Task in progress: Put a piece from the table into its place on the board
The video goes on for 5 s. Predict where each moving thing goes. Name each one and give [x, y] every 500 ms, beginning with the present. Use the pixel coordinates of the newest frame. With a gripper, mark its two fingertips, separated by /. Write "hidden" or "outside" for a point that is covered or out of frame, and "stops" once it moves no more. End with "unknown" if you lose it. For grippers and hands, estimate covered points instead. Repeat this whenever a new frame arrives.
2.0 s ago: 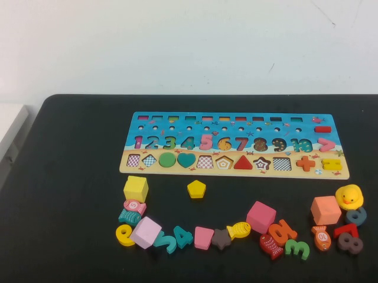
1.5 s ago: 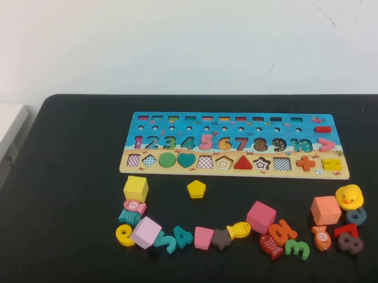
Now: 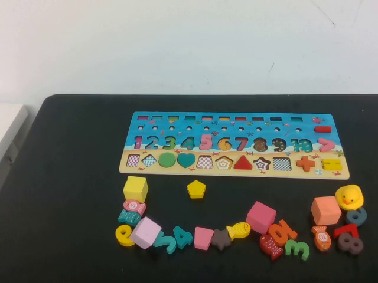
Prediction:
yellow pentagon piece: [197, 189] [197, 189] [197, 189] [197, 189] [197, 189] [197, 189] [197, 189] [197, 191] [220, 163] [226, 157] [227, 157]
robot's left gripper: outside outside [113, 151]/[113, 151] [195, 174]/[196, 174] [183, 178]/[203, 184] [190, 185]/[210, 192] [192, 184]/[210, 190] [192, 188]/[208, 194] [214, 162]/[229, 168] [223, 155]/[236, 163] [228, 153]/[239, 163]

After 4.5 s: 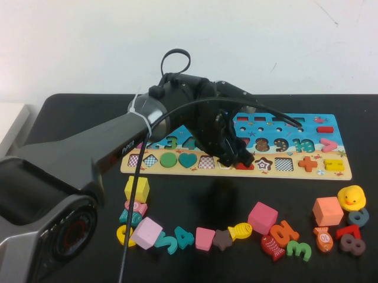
robot's left gripper: [223, 155]/[236, 163] [228, 153]/[239, 163] [225, 159]/[235, 170] [225, 157]/[235, 168] [224, 157]/[236, 167] [224, 146]/[237, 154] [224, 151]/[236, 159] [223, 153]/[235, 161] [223, 154]/[235, 163] [222, 155]/[235, 164] [219, 150]/[238, 165]

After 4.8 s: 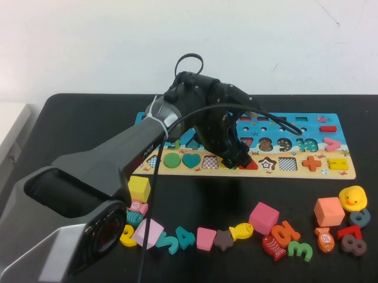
robot's left gripper: [219, 153]/[238, 167] [219, 142]/[235, 154] [214, 151]/[214, 151] [225, 159]/[225, 159] [229, 161]/[229, 161] [214, 86]/[215, 86] outside outside [56, 181]/[56, 181] [25, 232]/[25, 232] outside

